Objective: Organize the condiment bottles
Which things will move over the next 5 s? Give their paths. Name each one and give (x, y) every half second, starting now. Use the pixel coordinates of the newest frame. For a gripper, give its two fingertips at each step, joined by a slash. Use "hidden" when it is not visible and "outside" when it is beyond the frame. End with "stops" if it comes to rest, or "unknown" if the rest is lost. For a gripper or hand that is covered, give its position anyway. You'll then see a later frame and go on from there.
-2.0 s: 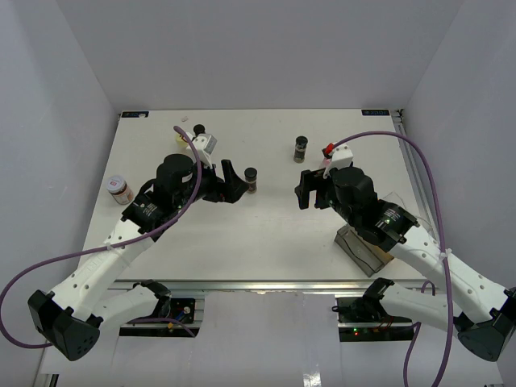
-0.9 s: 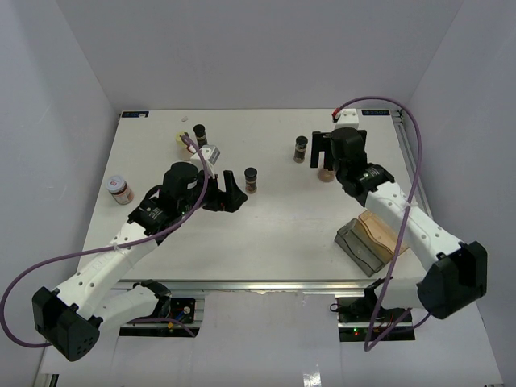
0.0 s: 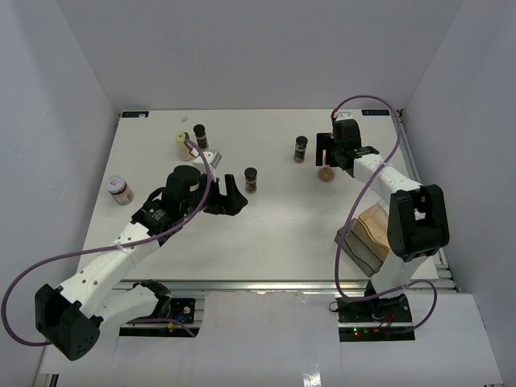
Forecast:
pink-capped bottle: (327, 167) (327, 166) (336, 164) (378, 163) (410, 196) (416, 208) hidden hidden hidden hidden hidden
robot's right gripper: (320, 159)/(342, 158) (324, 161)/(340, 160) (326, 155)/(340, 154) (372, 149)/(389, 151) (412, 189)/(427, 198) (419, 194)/(433, 204) (419, 200)/(432, 211) (416, 210)/(429, 221) (414, 212)/(427, 223) (413, 212)/(426, 223) (410, 209)/(428, 225)

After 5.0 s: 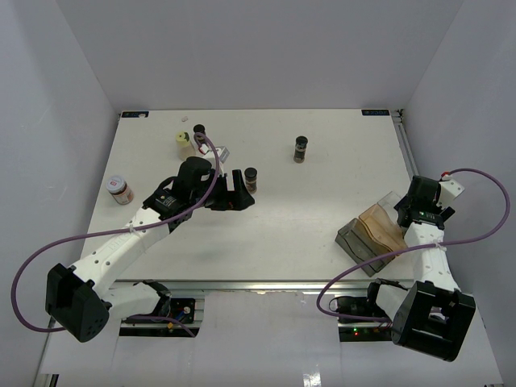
black-capped dark spice jar: (300, 149) (300, 149) (300, 149) (300, 149) (300, 149) (300, 149) (308, 151) (356, 166) hidden hidden hidden
robot's left gripper: (231, 200)/(253, 201) (227, 191)/(250, 192) (220, 189)/(245, 189) (221, 195)/(245, 196) (222, 195)/(246, 197) (222, 195)/(246, 197) (222, 195)/(245, 197) (221, 195)/(245, 196) (224, 201)/(247, 202) stops
robot's right gripper: (410, 209)/(428, 225) (410, 177)/(435, 193) (325, 143)/(352, 142) (296, 137)/(319, 131) (289, 139)/(311, 133) (292, 146)/(307, 142) (298, 146)/(309, 142) (345, 151)/(359, 150) (372, 198)/(386, 201) (373, 209)/(387, 214) (371, 207)/(384, 212)

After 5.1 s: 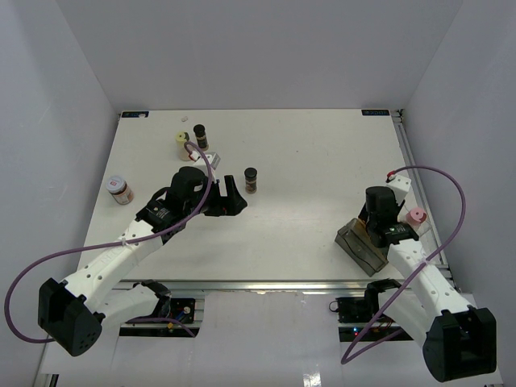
robot's left gripper: (223, 202)/(246, 203) (223, 202)/(246, 203) (210, 191)/(233, 188) (200, 192)/(224, 190) (199, 195)/(223, 193) (199, 196)/(223, 195) (199, 198)/(223, 196) (200, 198)/(224, 196) stops
robot's right gripper: (371, 209)/(384, 214) (370, 203)/(393, 214) (326, 164)/(352, 164) (254, 173)/(275, 162) (239, 177)/(258, 165) (242, 181)/(256, 172) (250, 177)/(260, 171) (340, 175)/(355, 176) (384, 206)/(399, 211) (384, 218)/(398, 224) (385, 218)/(398, 226)

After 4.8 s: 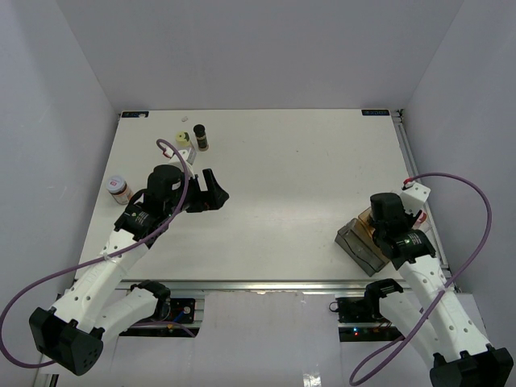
robot's left gripper: (204, 196)/(228, 195) (203, 197)/(227, 196) (203, 197)/(227, 196) (203, 197)/(227, 196) (203, 197)/(227, 196) (206, 193)/(230, 191) (203, 185)/(227, 181) (188, 175)/(212, 168) (172, 146)/(193, 137) (169, 134)/(188, 127) (172, 142)/(191, 135)
robot's right gripper: (385, 217)/(399, 224) (386, 213)/(399, 221) (387, 218)/(399, 226) (385, 217)/(397, 225) (383, 215)/(399, 226) (385, 196)/(403, 208) (352, 169)/(372, 176) (285, 144)/(302, 138) (276, 141)/(292, 133) (289, 147)/(306, 136) (291, 149)/(308, 138)

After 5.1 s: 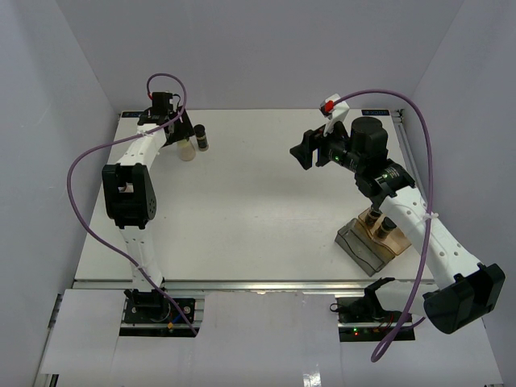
yellow-capped bottle: (185, 146) (185, 146) (191, 155) (221, 189) (261, 214) (264, 221) stops
robot's left gripper: (172, 142)/(191, 135) (174, 145)/(190, 139) (175, 149)/(188, 145) (209, 181)/(224, 181) (254, 207)/(269, 211) (258, 216)/(273, 219) (256, 209)/(283, 214) (193, 174)/(218, 166) (184, 192)/(207, 184) stops
robot's right gripper: (291, 149)/(309, 138) (292, 148)/(310, 137) (292, 148)/(310, 137) (294, 159)/(312, 149) (308, 178)/(327, 169) (314, 180)/(334, 173) (314, 180)/(334, 173) (291, 191)/(308, 182) (257, 219)/(273, 206) (259, 222)/(277, 208) (259, 220)/(272, 210)

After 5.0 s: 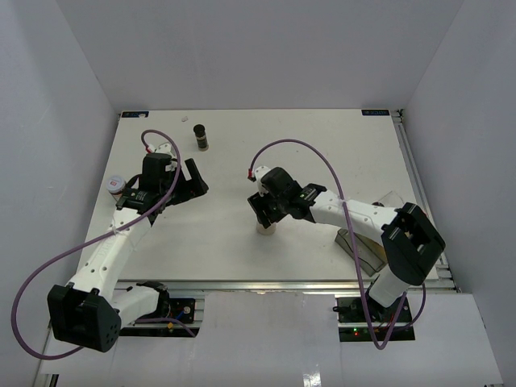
yellow-capped bottle: (266, 221) (268, 217) (357, 167) (402, 169) (402, 183) (400, 196) (399, 203) (397, 203) stops
robot's left gripper: (183, 194)/(206, 187) (184, 196)/(207, 189) (185, 194)/(209, 188) (195, 190)/(218, 186) (195, 188)/(218, 184) (197, 187)/(219, 183) (197, 187)/(220, 183) (197, 187)/(220, 183) (197, 188)/(220, 183) (192, 134)/(215, 128) (191, 141)/(212, 138)
robot's right gripper: (259, 220)/(272, 210) (263, 213)/(274, 204) (348, 138)/(365, 137) (397, 166)/(414, 171) (399, 175)/(415, 181) (396, 191)/(412, 196) (397, 191)/(412, 197) (394, 192)/(410, 199) (391, 193)/(411, 201) (377, 163)/(402, 170) (341, 152)/(366, 151)

